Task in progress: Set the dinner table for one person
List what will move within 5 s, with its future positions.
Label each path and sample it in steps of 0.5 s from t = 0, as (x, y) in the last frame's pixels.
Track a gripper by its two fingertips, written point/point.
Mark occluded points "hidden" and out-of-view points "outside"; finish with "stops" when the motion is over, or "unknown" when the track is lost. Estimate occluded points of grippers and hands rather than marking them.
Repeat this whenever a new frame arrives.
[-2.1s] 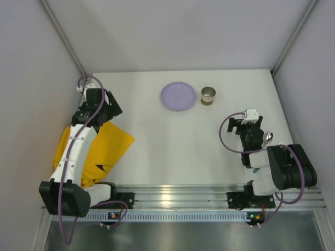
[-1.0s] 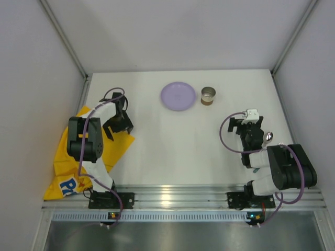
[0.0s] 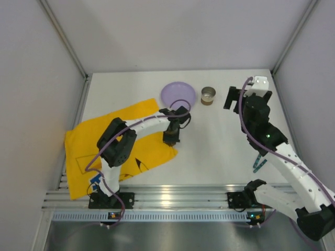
yellow placemat: (118, 146) (143, 143) (143, 143) (143, 144) (146, 147) (176, 153) (180, 153) (181, 148) (181, 143) stops
robot's left gripper: (171, 145)/(171, 145) (177, 131)/(197, 132) (127, 153)/(147, 148) (118, 159)/(137, 151) (117, 158)/(137, 151) (123, 150)/(143, 147) (126, 148)/(143, 146) (126, 140)/(143, 140) (125, 132)/(142, 132) (141, 100)/(158, 96) (162, 98)/(174, 93)
robot's right gripper: (230, 94)/(252, 97) (232, 104)/(254, 108) (190, 127)/(205, 128) (181, 128)/(188, 129) (191, 142)/(192, 142) (226, 151)/(226, 151) (231, 157)/(231, 157) (230, 148)/(230, 148) (226, 143)/(231, 145) (225, 119)/(244, 124) (239, 109)/(258, 117)

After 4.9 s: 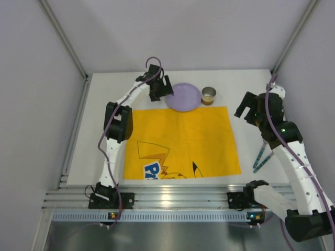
purple plate: (184, 97) (186, 92) (184, 83) (184, 119) (185, 143) stops
metal cup: (208, 96) (212, 96) (213, 96) (214, 96) (214, 96) (214, 96) (212, 92) (214, 109) (212, 118) stops
robot's left gripper: (160, 100)/(173, 95) (171, 98)/(171, 98) (166, 85)/(166, 85) (169, 131)/(169, 131) (168, 136)/(168, 136) (151, 129)/(168, 131) (149, 123)/(166, 124) (145, 120)/(162, 120) (146, 119)/(163, 120) (148, 120)/(165, 121) (151, 121)/(167, 122)
robot's right gripper: (239, 109)/(259, 117) (229, 109)/(248, 115) (224, 87)/(241, 94) (220, 87)/(236, 93) (217, 88)/(233, 94) (217, 93)/(227, 97) (218, 93)/(218, 93) (223, 108)/(223, 108) (215, 118)/(225, 121) (242, 122)/(258, 131) (254, 146)/(264, 157)

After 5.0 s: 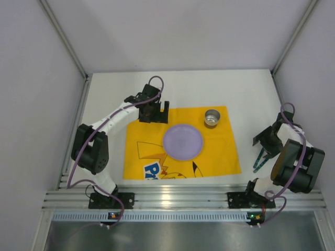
green-handled spoon: (263, 149) (264, 150) (260, 121) (178, 95) (153, 124) (184, 133) (212, 150) (215, 149) stops
robot's left gripper: (151, 122)/(167, 122) (147, 124)/(163, 124) (145, 123)/(161, 123) (121, 110)/(139, 106) (107, 121)/(125, 114) (111, 122)/(128, 116) (116, 120)/(133, 114) (116, 120)/(133, 113) (117, 120)/(134, 113) (129, 118)/(145, 112) (137, 110)/(153, 105)
robot's right gripper: (255, 146)/(264, 156) (261, 153)/(262, 154) (257, 124)/(257, 124) (175, 100)/(176, 100) (148, 127)/(148, 127) (188, 137)/(188, 137) (215, 153)/(216, 153) (216, 154)/(218, 154) (216, 145)/(228, 145) (259, 145)/(274, 158) (263, 157)/(268, 164)

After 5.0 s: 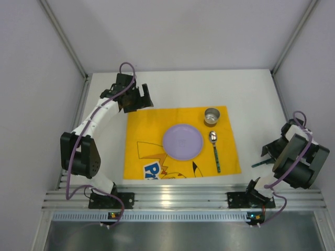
green-handled fork: (273, 159) (271, 155) (194, 95) (148, 129) (153, 138) (154, 141) stops
robot's left gripper: (137, 110)/(152, 105) (134, 110)/(150, 105) (121, 109)/(139, 103) (109, 120)/(127, 113) (107, 126)/(125, 119) (107, 125)/(126, 118) (103, 120)/(122, 115) (111, 129)/(127, 127) (111, 125)/(127, 124) (111, 122)/(127, 121) (111, 122)/(127, 121)
robot's right gripper: (263, 157)/(268, 163) (263, 157)/(264, 158) (190, 100)/(191, 101) (147, 135)/(147, 135) (152, 146)/(153, 146) (151, 145)/(159, 145) (149, 117)/(162, 114) (190, 116)/(209, 109) (227, 114)/(250, 116) (244, 123)/(263, 127) (233, 119)/(251, 119)

